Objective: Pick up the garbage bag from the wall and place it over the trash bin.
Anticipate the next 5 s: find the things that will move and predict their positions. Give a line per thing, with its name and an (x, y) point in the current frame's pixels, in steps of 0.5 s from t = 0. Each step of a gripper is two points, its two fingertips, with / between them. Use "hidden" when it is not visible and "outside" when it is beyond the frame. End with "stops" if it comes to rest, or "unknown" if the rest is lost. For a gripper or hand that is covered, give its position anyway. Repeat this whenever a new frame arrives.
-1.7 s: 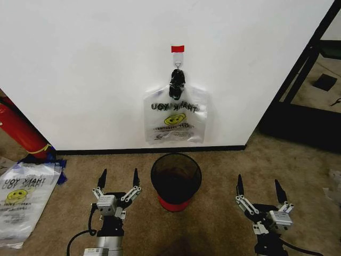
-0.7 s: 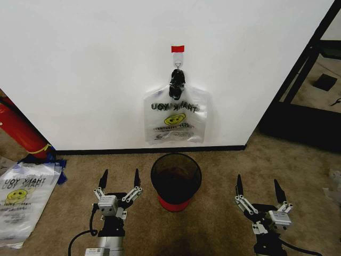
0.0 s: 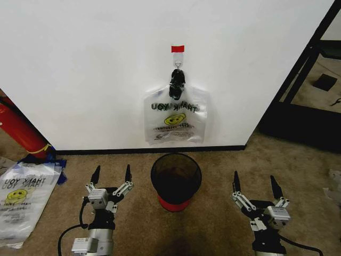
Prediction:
robot's left gripper: (101, 167)/(128, 166) (101, 167)/(128, 166) (102, 171)/(128, 171) (97, 176)/(124, 174) (95, 174)/(123, 173) (94, 173)/(123, 171) (93, 173)/(121, 171) (92, 172)/(121, 170) (93, 171)/(122, 169) (98, 171)/(127, 169) (102, 170)/(131, 168)
robot's right gripper: (269, 176)/(238, 173) (260, 168)/(231, 166) (230, 137)/(215, 139) (194, 109)/(186, 109) (182, 100)/(173, 98) (179, 96)/(171, 94) (179, 93)/(175, 91) (178, 91)/(177, 90) (177, 98)/(177, 98) (181, 121)/(181, 121) (188, 135)/(188, 135)

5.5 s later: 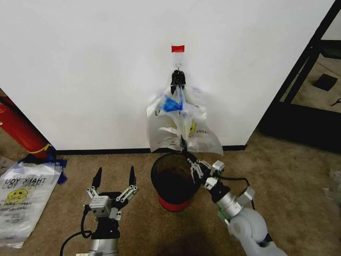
clear plastic bag with smiley face: (183, 124) (183, 129) (183, 135) (182, 138) (183, 138) (183, 138) (184, 136) (188, 131) (187, 130) stops
robot's left gripper: (102, 169)/(131, 167) (105, 167)/(133, 166) (106, 167)/(133, 165) (107, 167)/(135, 165) (107, 167)/(135, 165) (108, 167)/(135, 166) (109, 167)/(137, 166) (133, 165)/(159, 168) (156, 135)/(180, 147) (174, 130)/(194, 145) (176, 124)/(192, 140)
robot's right gripper: (185, 151)/(185, 151) (188, 164)/(188, 164) (187, 179)/(187, 179) (186, 193)/(186, 193) (186, 201)/(186, 201) (186, 208)/(185, 208) (189, 192)/(189, 192) (207, 160)/(207, 160) (204, 162)/(204, 162) (203, 161)/(202, 161) (205, 163)/(205, 163)

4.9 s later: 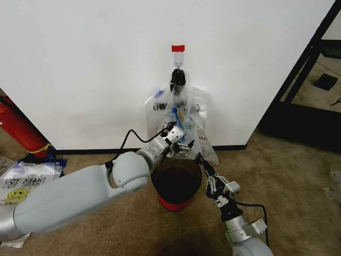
clear plastic bag with smiley face: (185, 130) (186, 130) (188, 129) (186, 129) (178, 127) (178, 127) (176, 128) (174, 128) (172, 128) (170, 127) (166, 127)
robot's left gripper: (176, 123)/(193, 138) (175, 127)/(188, 141) (173, 129)/(179, 137) (174, 131)/(175, 132) (172, 114)/(172, 114) (166, 116)/(166, 116) (170, 121)/(170, 121) (177, 127)/(177, 127) stops
robot's right gripper: (205, 163)/(205, 163) (205, 163)/(205, 163) (202, 166)/(202, 166) (203, 163)/(203, 163) (208, 160)/(208, 160) (216, 159)/(215, 159) (232, 163)/(218, 166) (228, 138)/(207, 147) (203, 133)/(186, 140) (189, 134)/(176, 139) (181, 133)/(172, 137)

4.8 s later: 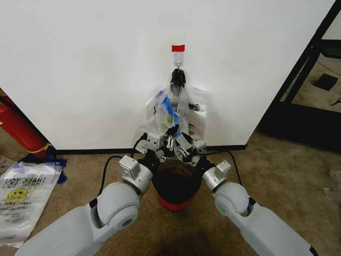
clear plastic bag with smiley face: (168, 127) (164, 126) (166, 125) (185, 125) (187, 122) (180, 122) (176, 122) (175, 122) (173, 122) (172, 122) (174, 127)
robot's left gripper: (176, 126)/(176, 126) (177, 126)/(177, 126) (175, 125)/(175, 125) (161, 121)/(161, 121) (160, 121)/(160, 121) (168, 125)/(168, 125) (170, 132)/(170, 132) (170, 133)/(170, 133) (171, 132)/(171, 132) (171, 131)/(171, 131) (168, 130)/(168, 130)
robot's right gripper: (182, 134)/(173, 138) (176, 131)/(173, 132) (179, 131)/(179, 131) (216, 123)/(216, 123) (235, 131)/(235, 131) (234, 130)/(226, 129) (215, 124)/(197, 129) (201, 123)/(184, 128) (196, 124)/(182, 126) (191, 125)/(188, 126) (194, 122)/(194, 122)

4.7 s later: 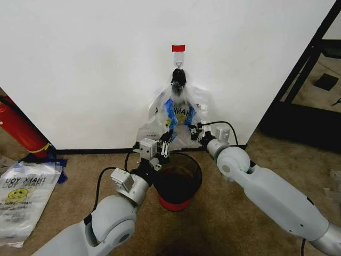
clear plastic bag with smiley face: (172, 122) (175, 131) (178, 140) (182, 141) (189, 140) (189, 140) (182, 147) (176, 155) (172, 155) (177, 160) (179, 175)
robot's left gripper: (170, 131)/(170, 131) (163, 131)/(164, 131) (151, 145)/(151, 145) (145, 131)/(145, 131) (145, 132)/(146, 132) (138, 122)/(138, 122) (143, 130)/(143, 130) (150, 148)/(150, 148) (140, 139)/(140, 139) (150, 161)/(151, 161) (149, 182)/(149, 182)
robot's right gripper: (189, 125)/(189, 125) (199, 125)/(199, 125) (201, 143)/(201, 143) (217, 120)/(217, 120) (235, 122)/(235, 122) (239, 108)/(239, 108) (208, 123)/(208, 123) (200, 148)/(200, 148) (190, 134)/(190, 134) (193, 158)/(193, 158) (206, 177)/(206, 177)

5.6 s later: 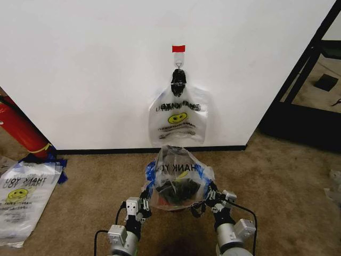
robot's left gripper: (148, 189)/(148, 189) (146, 190)/(146, 190) (145, 195)/(145, 195) (144, 196)/(144, 196) (145, 195)/(145, 195) (144, 197)/(152, 198) (140, 199)/(161, 204) (135, 188)/(161, 194) (121, 165)/(145, 167) (141, 140)/(159, 145) (155, 144)/(167, 152)
robot's right gripper: (210, 181)/(210, 181) (209, 178)/(209, 178) (208, 178)/(208, 178) (211, 177)/(211, 177) (211, 170)/(211, 170) (216, 174)/(210, 173) (232, 177)/(215, 175) (240, 174)/(219, 175) (237, 165)/(215, 167) (246, 160)/(223, 165) (239, 159)/(216, 165)

